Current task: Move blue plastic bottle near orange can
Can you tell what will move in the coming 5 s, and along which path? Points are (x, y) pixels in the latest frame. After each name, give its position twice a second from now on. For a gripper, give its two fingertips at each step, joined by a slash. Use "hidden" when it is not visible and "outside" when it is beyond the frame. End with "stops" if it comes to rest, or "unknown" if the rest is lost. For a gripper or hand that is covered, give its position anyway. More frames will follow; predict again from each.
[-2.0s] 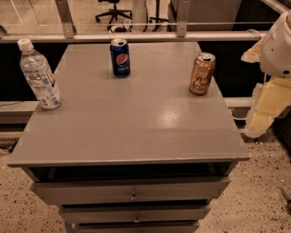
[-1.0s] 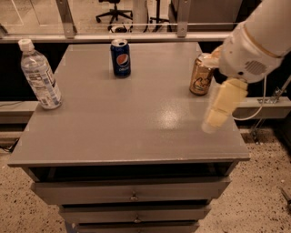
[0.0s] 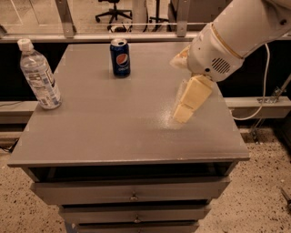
clear plastic water bottle: (41, 76) (41, 76) (41, 76) (41, 76) (41, 76) (41, 76) (41, 76) (41, 76) (41, 76) (46, 72) (51, 69)
robot gripper: (174, 126)/(171, 63) (127, 121)/(132, 58) (81, 116)/(92, 54) (73, 111)/(88, 49) (70, 111)/(87, 51) (59, 109)/(81, 57) (48, 106)/(72, 59) (36, 102)/(58, 60) (25, 96)/(43, 63) (31, 90)/(47, 62) (38, 83)/(51, 61)

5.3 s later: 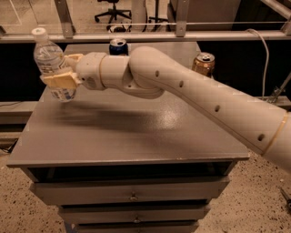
clear plastic water bottle: (55, 66) (83, 68) (111, 70) (131, 66) (151, 63) (179, 61) (200, 61) (213, 66) (222, 71) stops
robot gripper: (42, 79)/(54, 61) (71, 81)/(83, 62) (100, 83)/(113, 64) (120, 79)/(134, 61) (140, 76)/(155, 58) (167, 72)/(183, 56) (186, 73)/(204, 57) (197, 76)/(217, 62) (206, 78)/(226, 66) (206, 77)/(225, 66) (206, 76)/(225, 65)

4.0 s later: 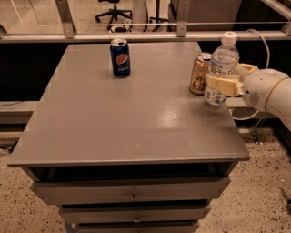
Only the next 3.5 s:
orange soda can: (202, 74) (201, 73) (201, 73) (200, 72) (198, 72) stops
robot gripper: (206, 78)/(226, 66) (206, 77)/(225, 66) (206, 76)/(225, 65) (206, 75)/(225, 65) (205, 75)/(223, 65) (204, 75)/(221, 65) (203, 77)/(223, 66) (198, 87)/(235, 62)

